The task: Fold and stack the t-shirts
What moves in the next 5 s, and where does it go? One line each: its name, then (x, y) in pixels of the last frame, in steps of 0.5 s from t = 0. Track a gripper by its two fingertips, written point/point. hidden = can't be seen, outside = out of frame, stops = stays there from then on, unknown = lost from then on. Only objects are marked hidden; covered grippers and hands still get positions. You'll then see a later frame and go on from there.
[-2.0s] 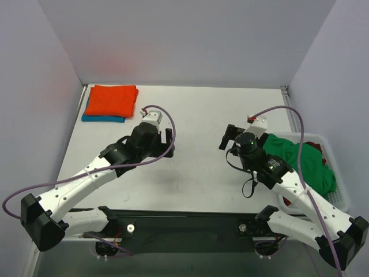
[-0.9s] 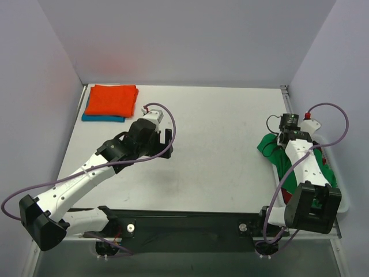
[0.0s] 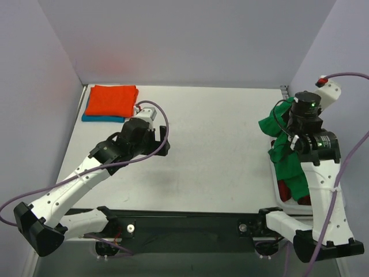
green t-shirt: (290, 148) (229, 98) (178, 133) (172, 137) (172, 137) (172, 137) (173, 136) (175, 135) (175, 134) (169, 133) (173, 140)
robot's left gripper: (149, 143)/(169, 145) (139, 138)/(158, 137) (136, 139)/(155, 137) (141, 161)/(156, 157) (142, 161)/(154, 158) (142, 159)/(152, 156) (148, 150)/(148, 150) (146, 130)/(146, 130) (144, 126)/(144, 126) (137, 115)/(137, 115) (119, 86)/(119, 86)
robot's right gripper: (293, 108)/(296, 110) (229, 62)/(233, 62) (218, 89)/(238, 95) (218, 154)/(236, 159) (240, 159)/(258, 168) (251, 163)/(267, 175) (213, 155)/(231, 159) (172, 158)/(188, 157) (168, 154)/(177, 154) (203, 151)/(205, 151) (245, 138)/(247, 139)

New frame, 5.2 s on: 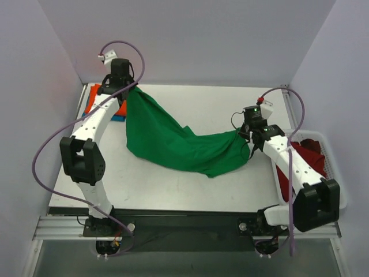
green t-shirt: (175, 142) (182, 125) (175, 122) (176, 146) (180, 148) (180, 148) (180, 148) (180, 148) (178, 148) (178, 146) (182, 143)
robot's left gripper: (129, 84)/(129, 84) (131, 83)/(131, 83) (86, 62)/(86, 62) (125, 92)/(135, 86) (127, 141)/(139, 132) (130, 186)/(139, 181) (135, 191)/(141, 187) (138, 186)/(138, 186) (122, 160)/(122, 160) (125, 160)/(125, 160) (118, 133)/(118, 133)
robot's right gripper: (244, 133)/(246, 133) (247, 118)/(249, 119) (261, 113)/(263, 114) (238, 115)/(249, 121) (232, 136)/(246, 144) (232, 162)/(244, 168) (233, 162)/(245, 168) (234, 161)/(246, 168) (241, 152)/(251, 159) (242, 154)/(244, 156) (250, 130)/(251, 131)

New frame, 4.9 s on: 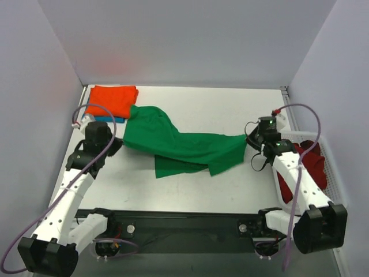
green t-shirt: (179, 144) (194, 133) (178, 116) (183, 78) (185, 103) (190, 133) (189, 138) stops
robot's left gripper: (120, 140)/(120, 140) (99, 89)/(99, 89) (100, 56)/(100, 56) (100, 25)/(100, 25) (118, 119)/(118, 119) (121, 158)/(121, 158) (123, 163)/(123, 163) (130, 163)/(130, 163) (127, 161)/(127, 161) (125, 165)/(125, 165) (122, 166)/(122, 166)
robot's right gripper: (247, 137)/(249, 138) (272, 100)/(274, 101) (269, 60)/(271, 62) (266, 30)/(268, 31) (247, 127)/(248, 128) (244, 164)/(246, 165) (247, 170)/(254, 177) (232, 189)/(242, 194) (237, 193)/(245, 198) (239, 190)/(241, 192) (244, 191)/(245, 192)

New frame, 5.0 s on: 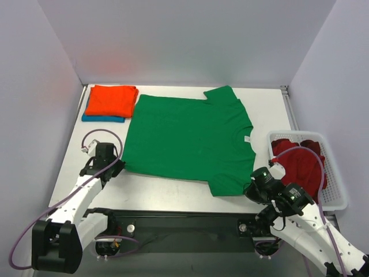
green t-shirt: (191, 140) (191, 137) (191, 133) (191, 131) (191, 128) stops
robot's left gripper: (122, 165)/(122, 165) (125, 155)/(125, 155) (129, 146)/(129, 146) (128, 142)/(128, 142) (129, 138)/(129, 138) (129, 137)/(129, 137) (130, 135)/(130, 135) (131, 132)/(132, 131) (126, 132)/(130, 125) (140, 135)/(140, 135) (142, 128)/(142, 128)
robot's right gripper: (244, 192)/(246, 193) (239, 162)/(241, 163) (238, 139)/(240, 140) (243, 136)/(244, 137) (245, 135)/(247, 136) (246, 131)/(248, 132) (247, 129)/(248, 130) (245, 131)/(247, 132) (241, 124)/(245, 127) (238, 127)/(246, 132) (225, 138)/(233, 142)

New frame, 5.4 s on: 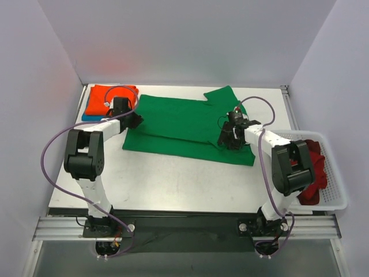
robot's left gripper: (141, 121)/(143, 120) (139, 118)/(141, 117) (140, 126)/(141, 124) (140, 138)/(142, 135) (130, 131)/(133, 128) (129, 127)/(132, 125) (129, 131)/(133, 128) (132, 129)/(134, 128) (132, 129)/(132, 129) (132, 128)/(132, 128) (128, 127)/(128, 127)
robot's right gripper: (219, 145)/(228, 148) (219, 145)/(224, 147) (218, 137)/(219, 138) (208, 124)/(216, 127) (219, 132)/(228, 136) (227, 147)/(235, 151) (229, 149)/(237, 154) (230, 150)/(238, 154) (230, 151)/(239, 156) (232, 152)/(240, 157) (233, 153)/(242, 158)

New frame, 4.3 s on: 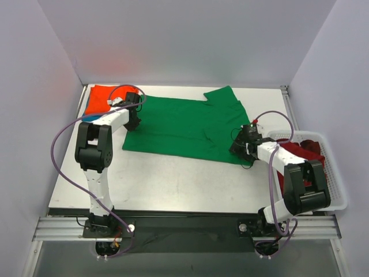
green t-shirt: (191, 127) (190, 127) (189, 126) (189, 126) (189, 126) (189, 127) (187, 137) (183, 153) (181, 159) stops
robot's left gripper: (132, 129)/(132, 129) (129, 127)/(129, 127) (122, 131)/(131, 124) (122, 157)/(130, 148) (123, 146)/(127, 140) (126, 142)/(126, 142) (119, 157)/(119, 157) (109, 175)/(111, 171) (109, 143)/(120, 131) (135, 105)/(146, 99) (126, 110)/(137, 106)
robot's right gripper: (231, 151)/(240, 156) (233, 153)/(241, 158) (234, 153)/(242, 158) (229, 151)/(239, 157) (239, 156)/(248, 165) (241, 161)/(248, 168) (248, 163)/(249, 165) (250, 178)/(258, 186) (229, 143)/(245, 152) (213, 124)/(228, 129) (213, 122)/(227, 127)

